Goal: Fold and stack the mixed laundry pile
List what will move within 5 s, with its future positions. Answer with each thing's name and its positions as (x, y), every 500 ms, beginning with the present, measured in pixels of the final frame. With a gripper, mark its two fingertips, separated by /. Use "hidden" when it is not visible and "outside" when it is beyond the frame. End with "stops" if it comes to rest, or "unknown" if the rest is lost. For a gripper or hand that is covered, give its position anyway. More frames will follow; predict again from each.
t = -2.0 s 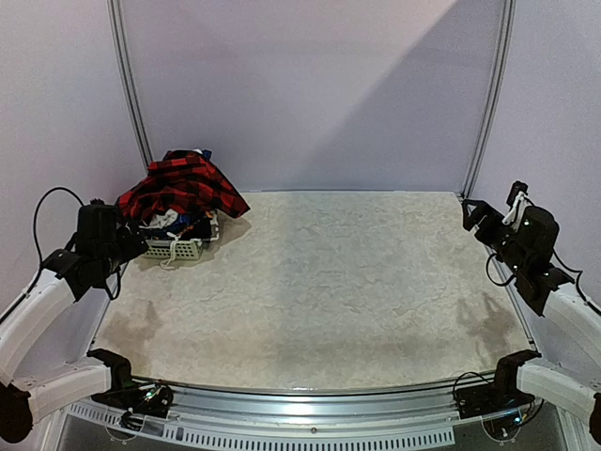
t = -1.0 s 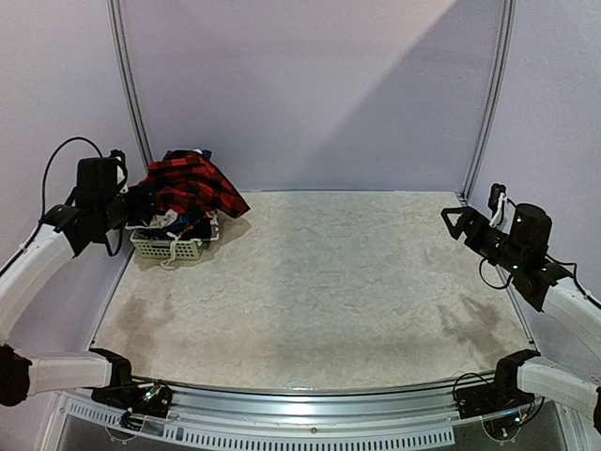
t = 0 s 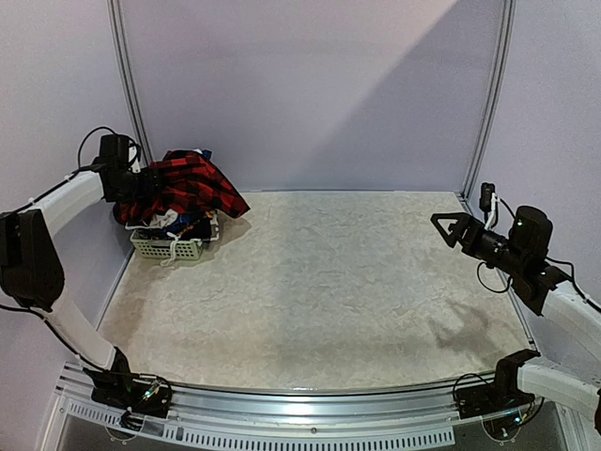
red and black plaid shirt: (183, 188) (183, 188) (183, 187) (182, 184) (210, 173) (293, 240) (330, 311) (336, 324) stops
robot's left gripper: (141, 191)/(162, 185) (143, 177)/(168, 169) (148, 169)/(174, 165) (171, 158)/(171, 158) (220, 108)/(220, 108) (386, 215)/(386, 215) (388, 299)/(402, 328) (303, 274)/(329, 301) (236, 315)/(264, 333) (254, 323)/(254, 323) (255, 287)/(255, 287)
robot's right gripper: (432, 218)/(449, 227) (427, 221)/(443, 230) (420, 227)/(437, 235) (419, 228)/(436, 236) (426, 213)/(444, 222) (459, 204)/(481, 216) (462, 213)/(487, 227) (404, 244)/(432, 245) (310, 347)/(332, 309) (309, 387)/(318, 364) (311, 393)/(322, 367)

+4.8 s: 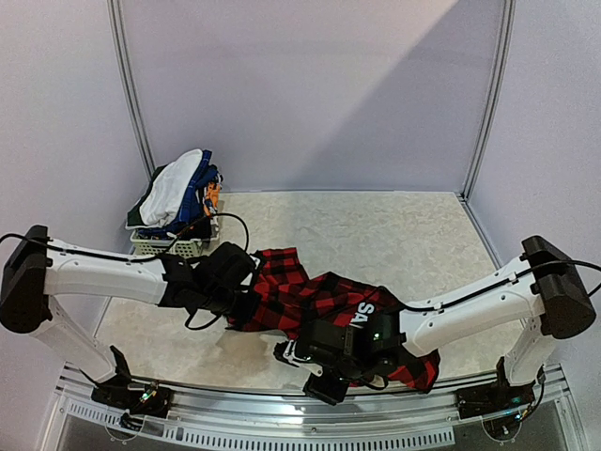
red and black plaid shirt: (338, 320) (335, 320) (332, 318) (317, 318) (320, 316) (345, 311) (345, 311) (345, 311) (345, 311) (355, 309) (363, 285)
robot's left gripper: (255, 305)/(255, 305) (249, 269)/(249, 269) (242, 259)/(242, 259) (214, 240)/(214, 240) (225, 235)/(227, 235) (223, 255)/(255, 272) (241, 328)/(261, 350) (254, 350)/(270, 370) (270, 358)/(270, 359) (266, 323)/(266, 323) (255, 249)/(255, 249)
robot's right gripper: (308, 395)/(319, 371) (323, 383)/(334, 359) (337, 362)/(338, 362) (362, 306)/(363, 305) (410, 269)/(410, 268) (404, 276)/(405, 275) (402, 274)/(403, 274) (403, 275)/(404, 275) (405, 276)/(406, 276) (413, 269)/(413, 268) (430, 212)/(431, 212)

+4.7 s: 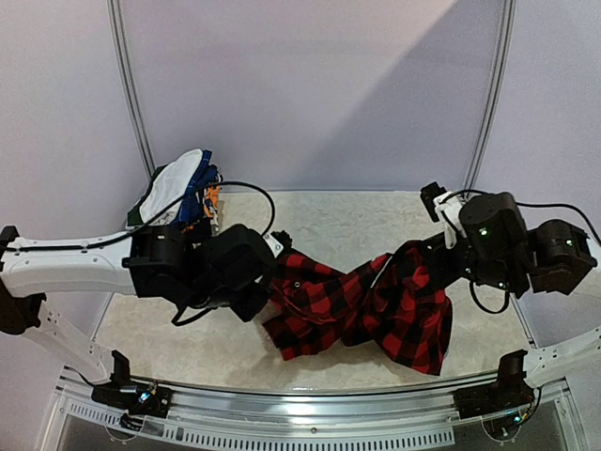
red and black plaid shirt: (364, 305) (361, 267) (357, 223) (356, 233) (358, 289) (355, 304) stops
robot's left gripper: (263, 287)/(263, 287) (244, 212)/(244, 212) (189, 101)/(189, 101) (175, 66)/(175, 66) (249, 231)/(249, 231) (256, 225)/(256, 225) (237, 222)/(258, 227) (276, 220)/(299, 232) (361, 266)/(379, 285) (392, 301)/(406, 320) (385, 310)/(396, 327)
robot's right gripper: (417, 246)/(418, 246) (446, 180)/(447, 180) (498, 82)/(499, 82) (506, 50)/(507, 51) (430, 182)/(431, 182) (423, 202)/(424, 202) (420, 207)/(444, 209) (419, 219)/(449, 224) (431, 238)/(462, 247) (451, 229)/(481, 243) (450, 234)/(481, 248)

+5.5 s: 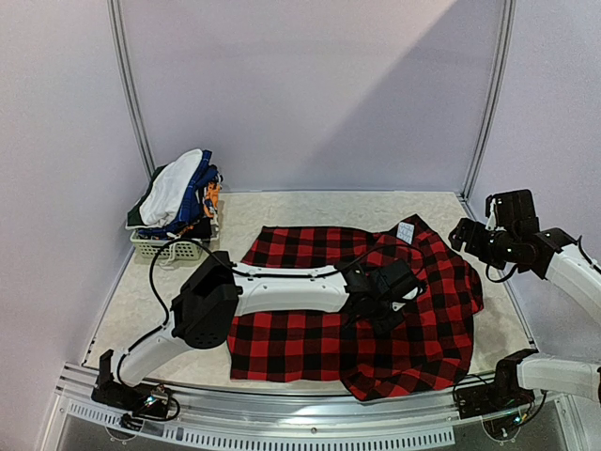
red and black plaid shirt: (356, 306) (356, 306) (356, 305) (356, 300) (356, 296) (356, 298) (356, 298) (356, 298) (356, 297) (356, 291) (351, 274)
robot's left gripper: (389, 314)/(389, 314) (390, 286)/(390, 286) (360, 241)/(360, 241) (326, 180)/(326, 180) (313, 173)/(313, 173) (286, 160)/(312, 163) (270, 163)/(299, 165) (259, 191)/(284, 195) (251, 259)/(273, 265) (245, 264)/(264, 268) (246, 245)/(263, 246)
robot's right gripper: (450, 235)/(481, 250) (450, 236)/(481, 250) (450, 236)/(481, 250) (448, 238)/(480, 252) (445, 240)/(476, 253) (442, 243)/(474, 255) (435, 242)/(467, 253) (423, 260)/(456, 268) (419, 274)/(452, 280) (416, 262)/(447, 267) (408, 242)/(438, 246)

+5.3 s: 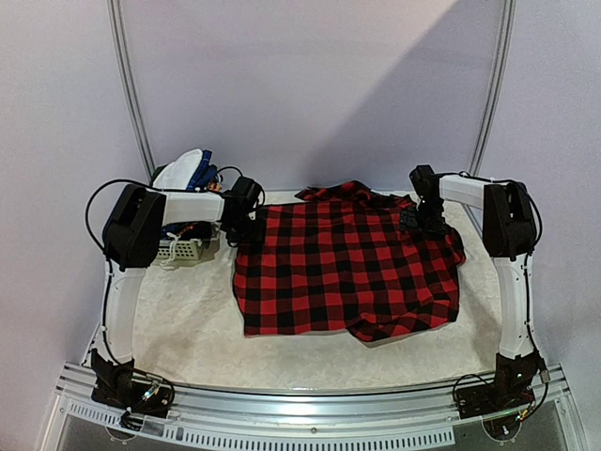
robot's left gripper: (245, 239)/(262, 239) (239, 230)/(265, 234) (266, 239)/(294, 257) (332, 319)/(345, 349) (355, 337)/(364, 363) (368, 331)/(372, 345) (377, 339)/(377, 339) (387, 289)/(387, 289) (349, 264)/(349, 264) (344, 268)/(346, 268) (334, 271)/(346, 271)
robot's right gripper: (403, 232)/(432, 236) (406, 221)/(436, 226) (420, 227)/(455, 232) (441, 239)/(475, 249) (442, 246)/(477, 256) (442, 247)/(477, 257) (443, 248)/(477, 257) (443, 247)/(477, 257) (431, 247)/(463, 256) (351, 319)/(381, 308) (330, 333)/(360, 324)

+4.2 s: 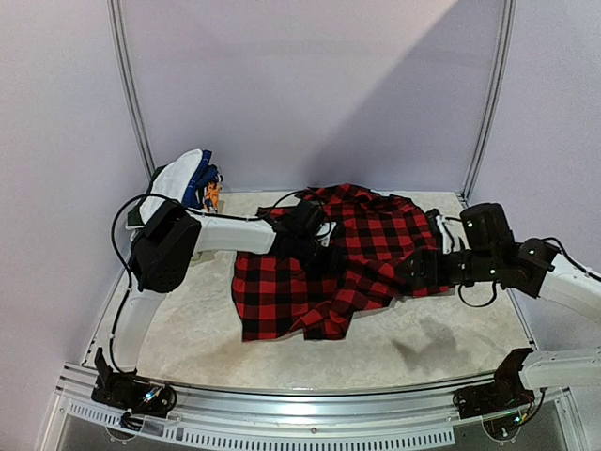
robot's left gripper: (344, 270)/(344, 270) (337, 273)/(347, 273) (331, 270)/(345, 270) (318, 270)/(335, 271) (275, 264)/(302, 269) (254, 293)/(280, 308) (236, 315)/(260, 328) (241, 328)/(261, 340) (236, 333)/(252, 342) (252, 339)/(252, 339) (252, 298)/(252, 298)
robot's right gripper: (394, 271)/(422, 270) (331, 338)/(364, 325) (336, 332)/(358, 326) (348, 324)/(349, 324) (380, 287)/(381, 287) (421, 234)/(422, 233) (477, 222)/(478, 222) (462, 282)/(463, 282) (462, 283)/(463, 282) (462, 276)/(463, 276) (456, 236)/(457, 236)

